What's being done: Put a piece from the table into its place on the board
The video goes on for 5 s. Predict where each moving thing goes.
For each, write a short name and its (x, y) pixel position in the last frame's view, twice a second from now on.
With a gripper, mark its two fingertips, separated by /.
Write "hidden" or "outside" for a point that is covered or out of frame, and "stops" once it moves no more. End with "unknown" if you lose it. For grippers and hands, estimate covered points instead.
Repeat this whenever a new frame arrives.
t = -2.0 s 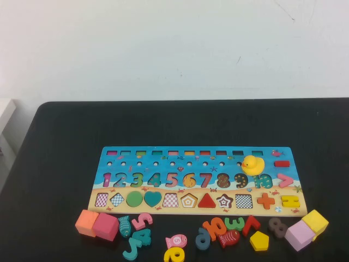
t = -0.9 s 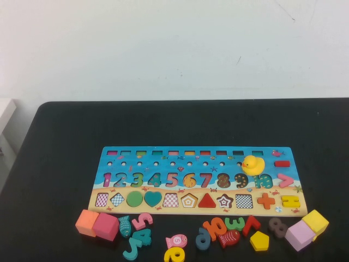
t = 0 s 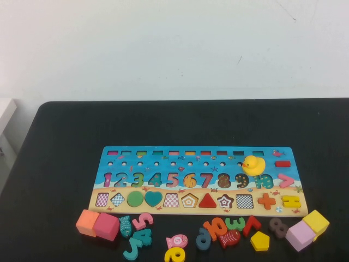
robot's right gripper: outside outside (339, 216)/(339, 215) (280, 229)/(282, 227) (249, 244)/(269, 230) (246, 247)/(266, 233) (247, 243)/(266, 229) (253, 244)/(268, 226) (253, 250)/(268, 233) (253, 245)/(265, 232) (223, 214)/(233, 199)

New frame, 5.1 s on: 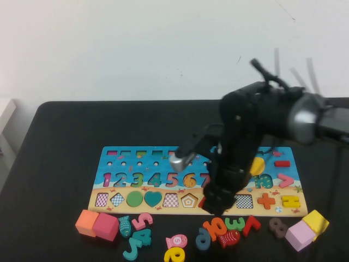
yellow pentagon piece: hidden (190, 194) (189, 196) (189, 197) (188, 197) (187, 192) (188, 197) (189, 201) stops
robot's right gripper: (216, 212)/(226, 197) (188, 202)/(197, 190) (184, 201)/(194, 189) (182, 199)/(191, 187) (183, 206)/(193, 193) (183, 200)/(193, 188) (185, 208)/(196, 195) (182, 201)/(195, 187) (174, 187)/(175, 186) (173, 199)/(174, 199) (183, 205)/(184, 204)

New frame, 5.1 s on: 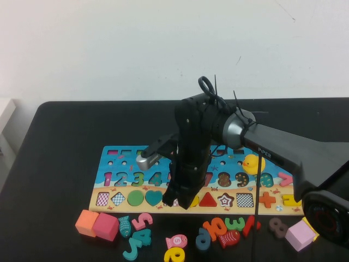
yellow pentagon piece: (190, 200) (193, 197) (196, 194) (197, 194) (197, 194) (197, 194) (196, 194) (194, 196) (193, 198) (192, 200) (192, 202)
wooden puzzle board: (198, 180) (201, 178) stops
robot's right gripper: (184, 205)/(185, 204) (182, 205)/(183, 205) (191, 199)/(192, 199) (195, 184)/(196, 182) (188, 195)/(200, 181) (192, 200)/(203, 185) (194, 200)/(202, 188) (195, 197)/(201, 190) (197, 197)/(202, 189) (191, 177)/(196, 171) (192, 193)/(192, 192)

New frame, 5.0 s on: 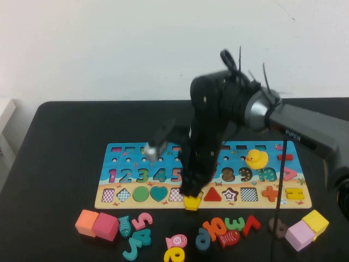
yellow pentagon piece: (192, 202) hidden hidden hidden (195, 194) (195, 193) stops
robot's right gripper: (192, 193)/(192, 192) (195, 217)/(195, 216) (191, 212)/(191, 211) (194, 205)/(195, 205) (201, 206)/(202, 205) (201, 201)/(201, 200) (193, 165)/(194, 164) (235, 151)/(235, 150) (345, 184)/(346, 183) outside outside

